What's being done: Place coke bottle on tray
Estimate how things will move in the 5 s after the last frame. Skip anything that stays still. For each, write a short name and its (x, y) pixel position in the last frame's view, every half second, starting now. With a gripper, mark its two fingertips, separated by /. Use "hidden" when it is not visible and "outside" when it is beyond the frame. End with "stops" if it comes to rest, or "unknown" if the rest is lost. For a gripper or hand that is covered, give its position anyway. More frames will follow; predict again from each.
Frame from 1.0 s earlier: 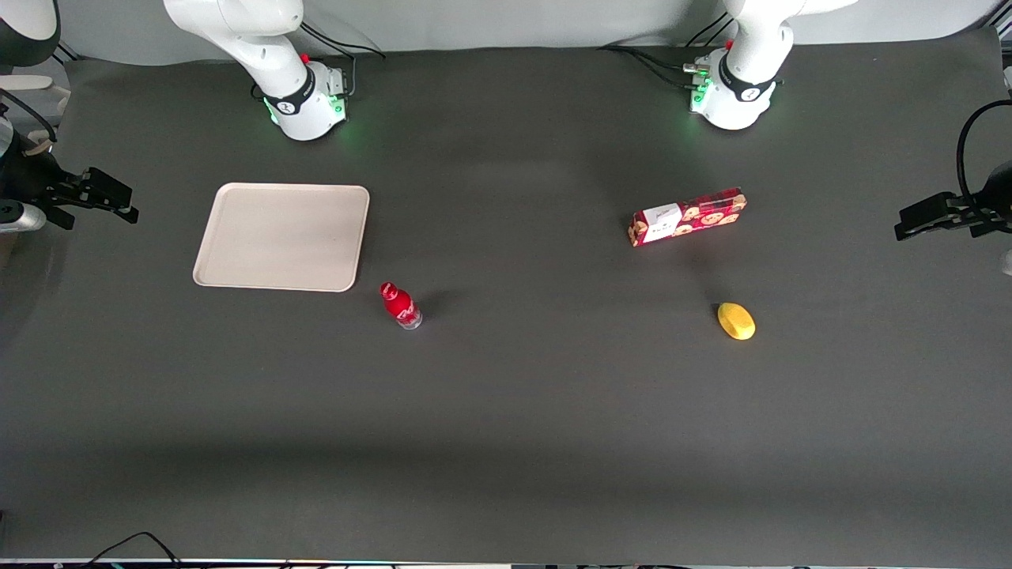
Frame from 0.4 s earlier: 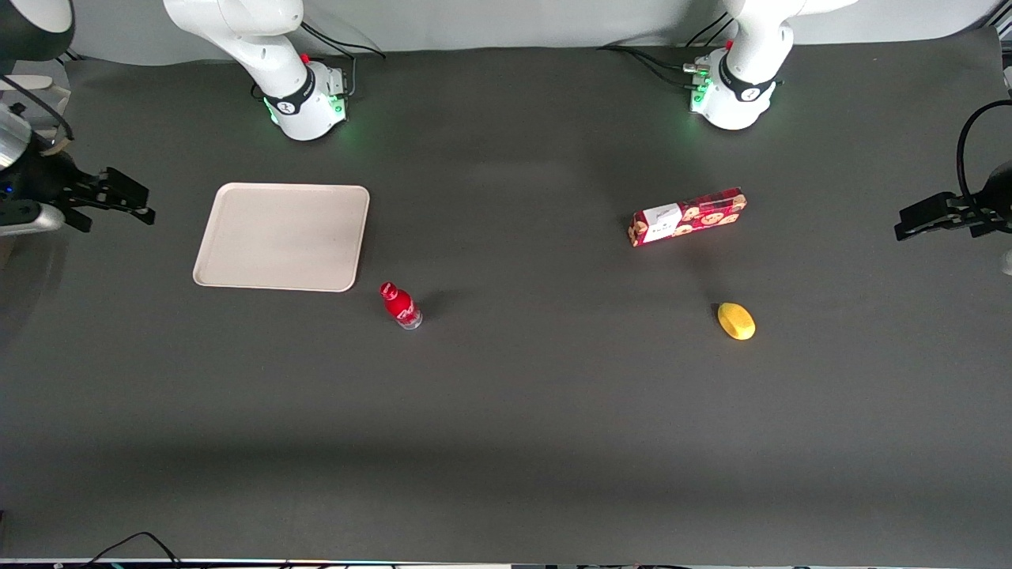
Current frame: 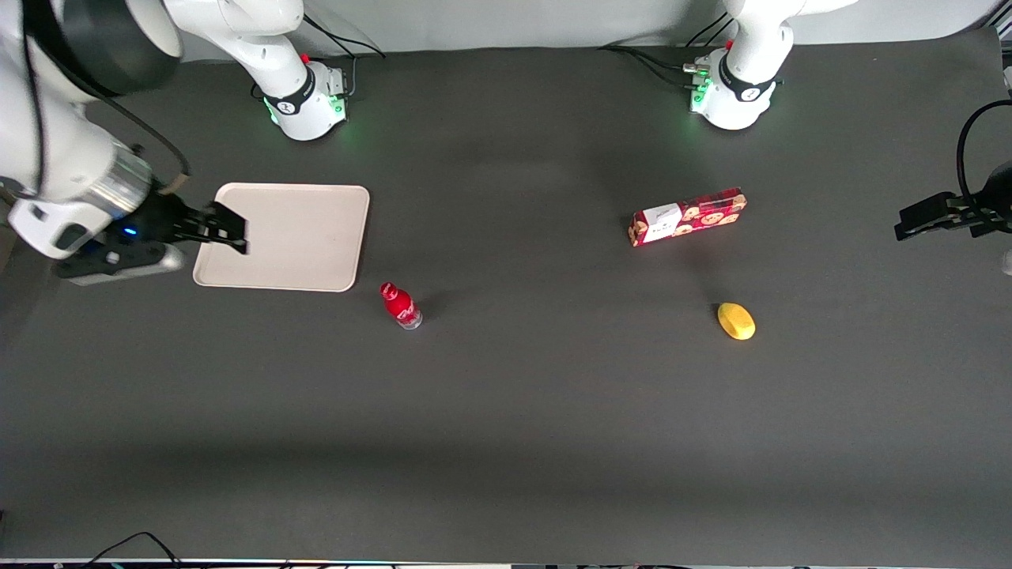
red coke bottle: (402, 307) (402, 307) (402, 307) (402, 307) (402, 307) (393, 310) (338, 294) (269, 269) (224, 255) (180, 241) (181, 236)
gripper: (185, 259)/(243, 249) (320, 304)/(374, 297) (359, 311)/(408, 305) (370, 300)/(415, 294) (378, 300)/(402, 297) (382, 302)/(398, 301) (324, 284)/(344, 285) (201, 227)/(223, 229) (110, 197)/(132, 197) (139, 223)/(157, 221) (169, 225)/(184, 223)

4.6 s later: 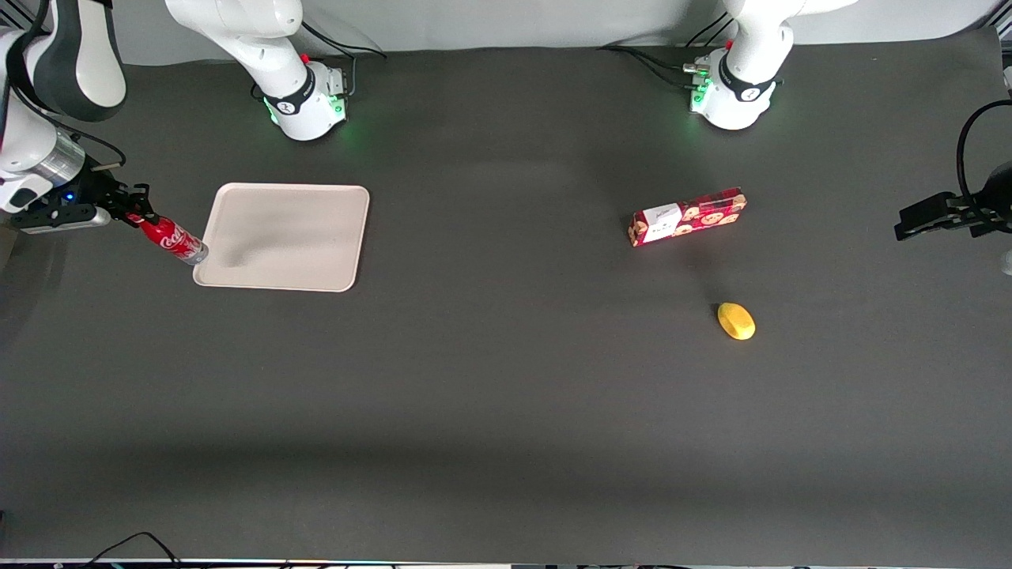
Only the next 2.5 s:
red coke bottle: (171, 239) (184, 236) (197, 233) (206, 231) stops
gripper: (140, 224)/(157, 222) (174, 224)/(189, 222) (176, 222)/(194, 218) (134, 230)/(179, 222) (70, 251)/(126, 248) (47, 269)/(110, 265)

